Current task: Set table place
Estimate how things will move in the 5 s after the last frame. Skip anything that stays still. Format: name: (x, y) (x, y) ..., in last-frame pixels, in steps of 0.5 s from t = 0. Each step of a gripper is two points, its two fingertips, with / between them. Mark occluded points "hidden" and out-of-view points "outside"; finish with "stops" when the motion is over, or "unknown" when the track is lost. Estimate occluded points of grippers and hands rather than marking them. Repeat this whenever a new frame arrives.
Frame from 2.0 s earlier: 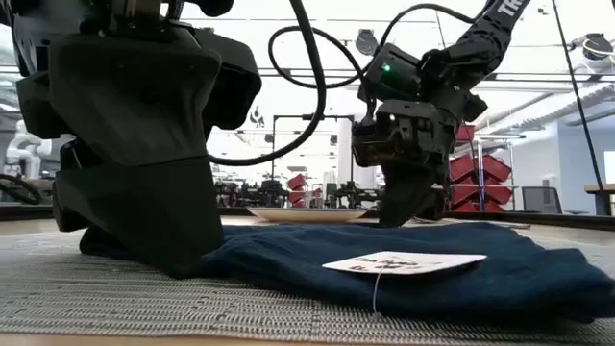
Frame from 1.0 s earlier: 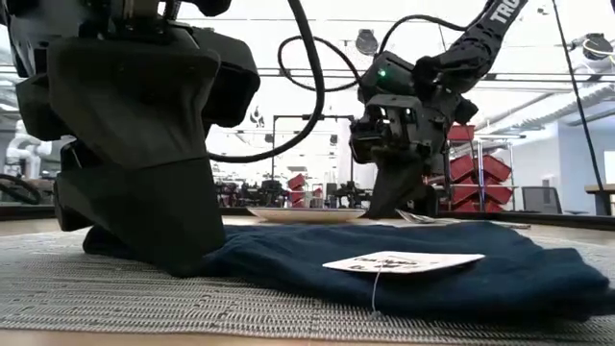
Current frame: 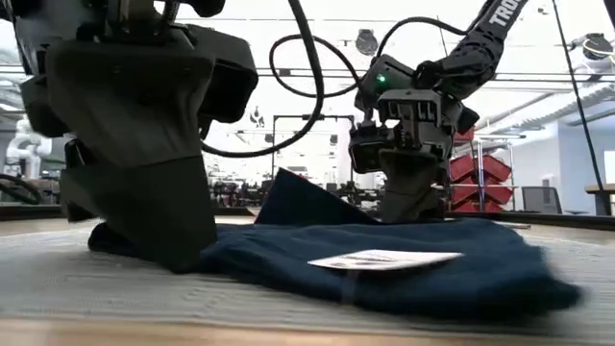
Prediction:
dark blue cloth napkin with tag: (356, 255) (353, 253) (354, 258) (354, 263) (355, 263) (381, 267) (393, 262) (395, 259) (403, 262) (392, 265) (384, 267)
left gripper: (211, 246)/(181, 271) (255, 180)/(234, 206) (256, 171)/(236, 191) (235, 212)/(216, 218) (258, 217)/(242, 222) (272, 229)/(252, 233) (291, 230)/(268, 238) (297, 229)/(278, 241) (300, 230)/(284, 244) (293, 221)/(278, 241) (293, 202)/(281, 227)
right gripper: (392, 231)/(384, 225) (392, 231)/(384, 225) (390, 219)/(383, 215) (409, 206)/(401, 201) (444, 226)/(435, 216) (440, 239)/(434, 229) (429, 237)/(420, 227) (416, 231)/(406, 223) (403, 226)/(394, 219) (398, 226)/(390, 219) (402, 197)/(395, 191)

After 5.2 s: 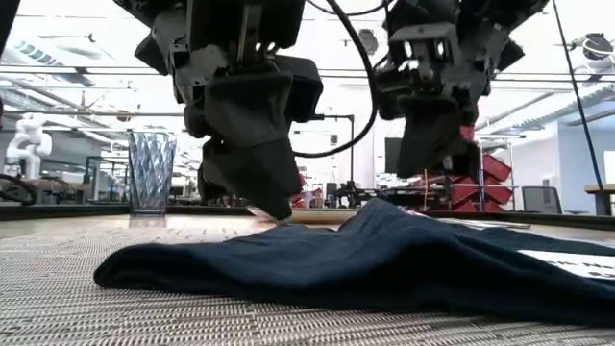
dark blue cloth napkin with tag: (384, 267) (384, 267) (384, 267) (384, 267) (384, 267) (384, 267) (384, 267) (384, 267) (396, 262) (375, 214) (302, 156)
left gripper: (297, 193)/(285, 219) (362, 124)/(348, 136) (387, 127)/(372, 136) (412, 131)/(396, 137) (429, 139)/(411, 143) (417, 165)/(390, 171) (404, 192)/(369, 198) (387, 215)/(354, 221) (391, 206)/(368, 209) (394, 123)/(383, 123) (345, 57)/(336, 57)
right gripper: (405, 178)/(399, 173) (489, 153)/(483, 148) (510, 152)/(504, 147) (532, 151)/(525, 147) (549, 152)/(542, 147) (552, 156)/(544, 151) (554, 160)/(545, 155) (556, 162)/(547, 157) (556, 162)/(547, 157) (549, 158)/(541, 154) (523, 150)/(515, 141)

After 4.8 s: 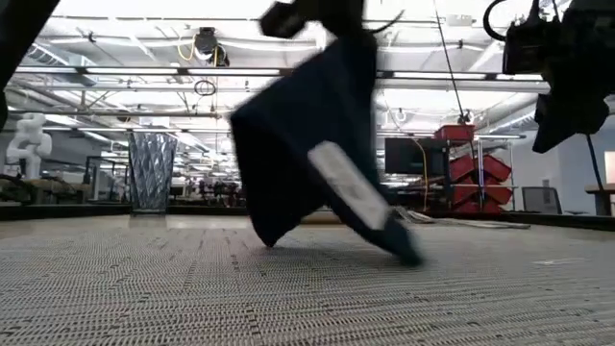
dark blue cloth napkin with tag: (317, 152) (280, 161) (349, 72) (242, 151) (185, 192) (163, 146) (143, 83) (91, 63) (19, 72) (51, 148) (73, 192)
left gripper: (361, 50)/(352, 50) (321, 67)/(311, 67) (369, 0)/(359, 0) (247, 112)/(239, 112) (185, 136)/(177, 136) outside outside outside outside outside (124, 149)/(115, 149)
right gripper: (541, 154)/(533, 149) (497, 143)/(488, 129) (480, 151)/(470, 139) (467, 149)/(457, 138) (461, 146)/(450, 136) stops

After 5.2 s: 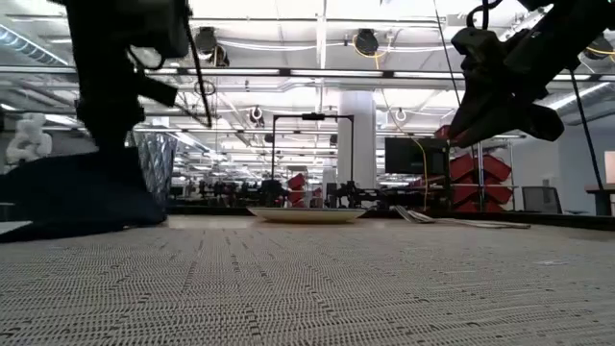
dark blue cloth napkin with tag: (69, 199) (40, 205) (44, 202) (40, 202) (42, 202) (41, 204) (38, 207) (37, 209) (35, 210) stops
left gripper: (117, 163)/(109, 163) (73, 194)/(63, 192) (96, 190)/(86, 188) (88, 192)/(79, 190) (102, 188)/(91, 187) (121, 181)/(105, 179) (120, 173)/(100, 169) (74, 169)/(61, 165) (28, 165)/(23, 161) (13, 171)/(11, 164) (53, 198)/(45, 194)
right gripper: (459, 145)/(449, 136) (459, 145)/(449, 136) (459, 145)/(449, 136) (459, 159)/(447, 150) (459, 162)/(447, 153) (459, 163)/(448, 155) stops

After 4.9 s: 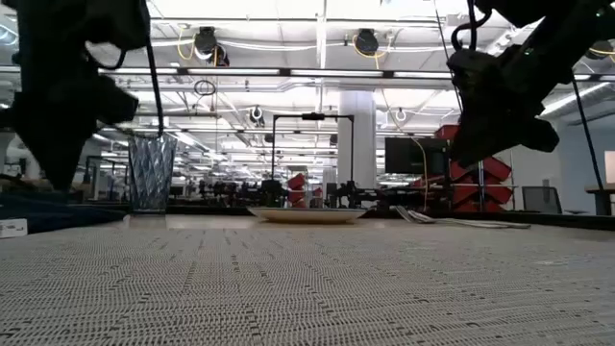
dark blue cloth napkin with tag: (35, 213) (35, 216) (35, 217) (35, 218) (42, 219) (60, 220) (113, 217) (168, 215) (192, 218) (215, 216) (229, 215)
left gripper: (65, 192)/(56, 187) (4, 221)/(0, 221) (2, 216)/(0, 214) (1, 210)/(0, 208) (0, 200)/(0, 197) (0, 182)/(0, 180) (51, 171)/(47, 168) (110, 164)/(103, 161) (148, 154)/(141, 154) (211, 140)/(205, 143) (231, 157)/(225, 159)
right gripper: (461, 166)/(451, 158) (464, 168)/(453, 159) (459, 165)/(448, 155) (454, 162)/(444, 150) (450, 160)/(441, 148) (450, 160)/(440, 148) (449, 160)/(438, 147) (445, 158)/(434, 145) (438, 157)/(428, 143) (431, 159)/(421, 144) (427, 160)/(417, 144)

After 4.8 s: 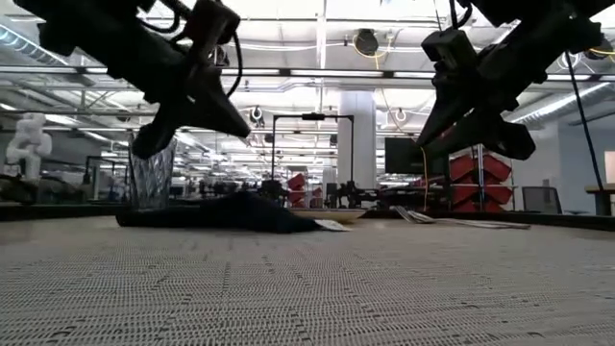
dark blue cloth napkin with tag: (229, 215) (229, 215) (229, 215) (248, 218) (259, 218) (260, 218) (264, 218) (270, 218) stops
left gripper: (249, 132)/(244, 136) (204, 195)/(196, 193) (168, 225)/(160, 221) (186, 227)/(176, 223) (200, 227)/(190, 223) (205, 224)/(196, 220) (221, 215)/(212, 212) (200, 225)/(190, 222) (198, 213)/(190, 210) (206, 208)/(196, 206) (204, 217)/(190, 215)
right gripper: (427, 160)/(417, 144) (427, 160)/(417, 144) (407, 148)/(390, 135) (343, 174)/(332, 159) (312, 201)/(304, 190) (294, 192)/(286, 181) (297, 220)/(290, 211) (337, 207)/(330, 200) (334, 191)/(328, 185) (328, 195)/(322, 188) (327, 200)/(321, 193)

